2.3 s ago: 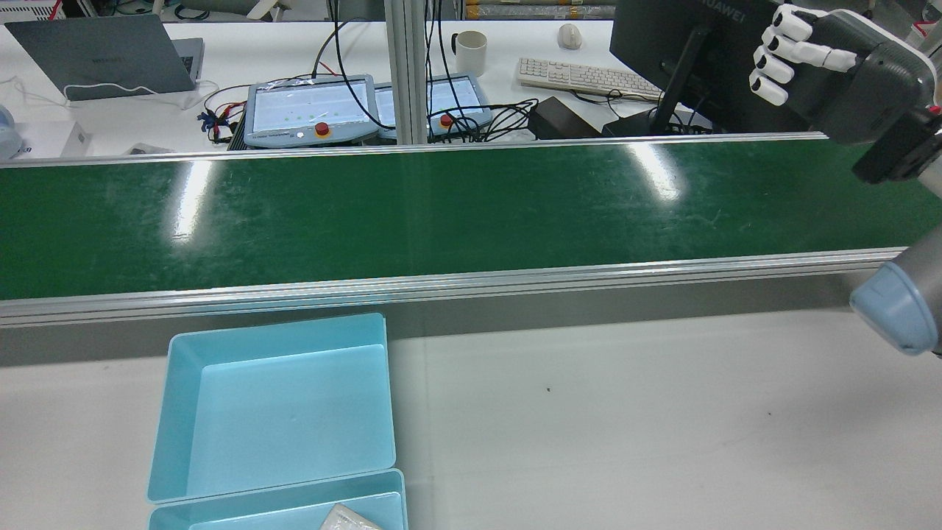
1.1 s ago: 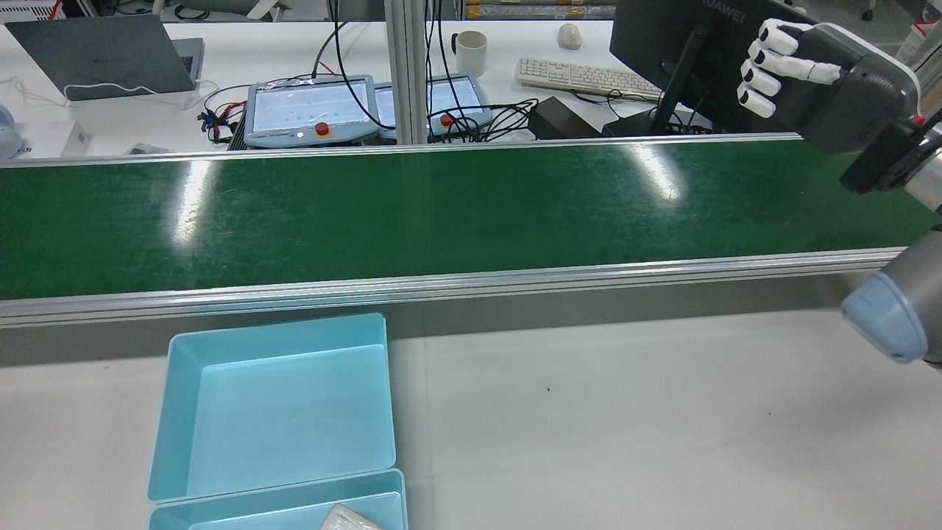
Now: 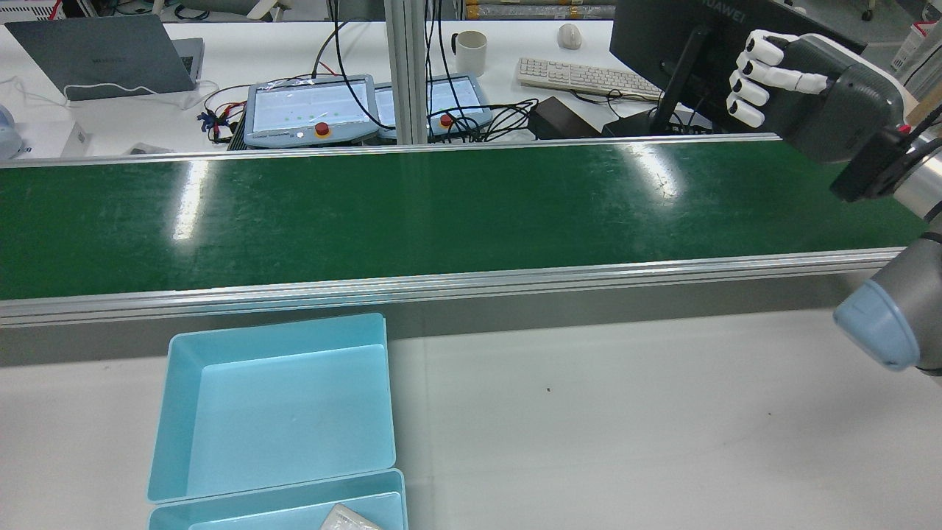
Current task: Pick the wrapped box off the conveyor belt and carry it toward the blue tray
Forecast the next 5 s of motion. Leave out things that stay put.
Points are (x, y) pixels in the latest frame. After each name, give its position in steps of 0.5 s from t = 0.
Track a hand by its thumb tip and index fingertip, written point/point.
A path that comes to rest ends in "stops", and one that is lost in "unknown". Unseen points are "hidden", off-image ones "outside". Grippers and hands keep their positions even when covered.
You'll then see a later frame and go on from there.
white plastic-wrapped box: hidden hidden hidden hidden (2, 207) (6, 203) (10, 197) (23, 189) (34, 184) (46, 182) (63, 181)
five-fingered robot hand: (746, 68)/(751, 46) (740, 74)/(744, 52) (732, 80)/(736, 59) (706, 91)/(710, 68) (696, 88)/(700, 66) (721, 78)/(712, 67) (724, 74)/(714, 62) (717, 67)/(717, 48) (711, 67)/(715, 45) (647, 88)/(655, 56) (584, 111)/(583, 70)

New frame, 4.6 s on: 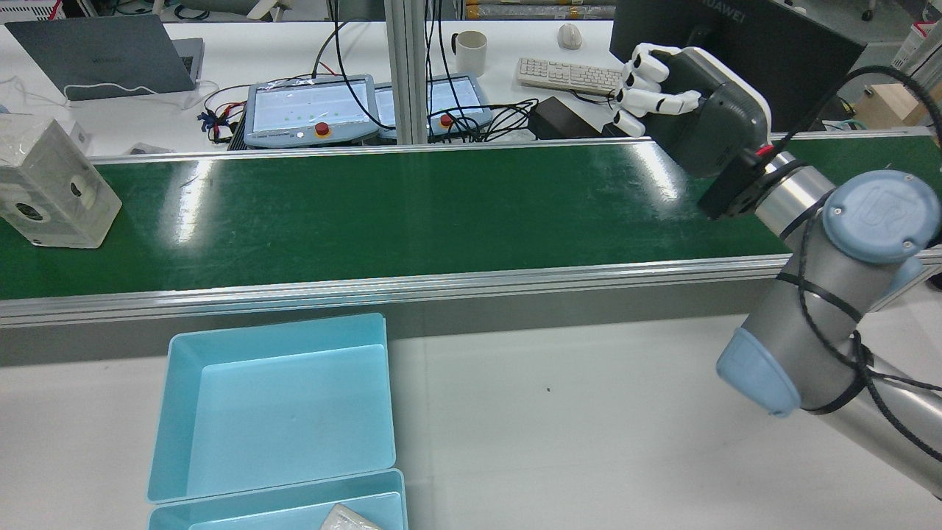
white plastic-wrapped box: (50, 181) (68, 180) (87, 180) (116, 178) (145, 176) (166, 175) (184, 175) (212, 173) (237, 172) (258, 171) (270, 171)
five-fingered robot hand: (624, 96)/(633, 60) (570, 116)/(564, 73) (516, 136)/(496, 86) (475, 140)/(460, 79) (438, 139)/(427, 68) (415, 136)/(401, 63) (397, 140)/(382, 71) (354, 162)/(347, 88) (323, 177)/(322, 99) (307, 186)/(307, 105) (295, 186)/(295, 107)

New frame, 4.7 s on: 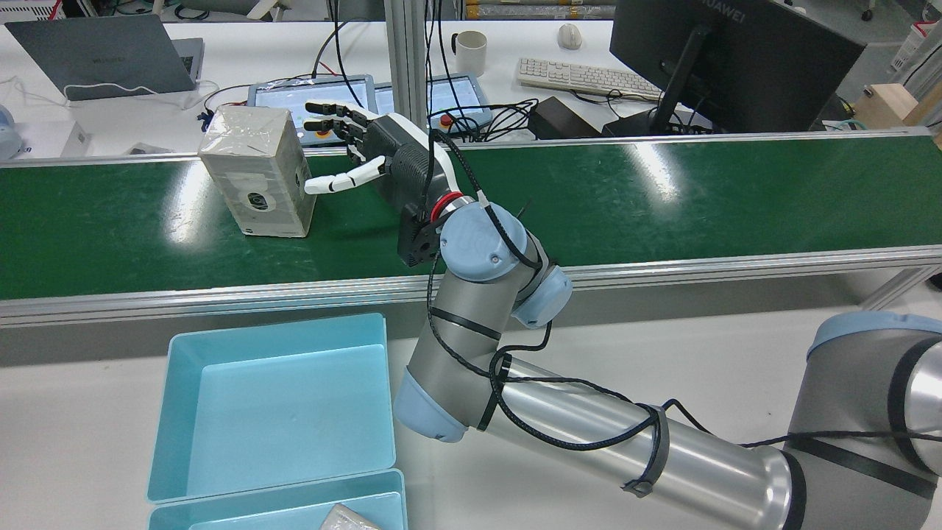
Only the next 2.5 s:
white plastic-wrapped box: (259, 171) (279, 172) (262, 190) (197, 233) (193, 273) (233, 319)
five-fingered robot hand: (305, 187)/(305, 106) (287, 186)/(286, 109) (254, 209)/(253, 120) (198, 265)/(201, 144) (195, 307)/(194, 178) (234, 349)/(227, 211)

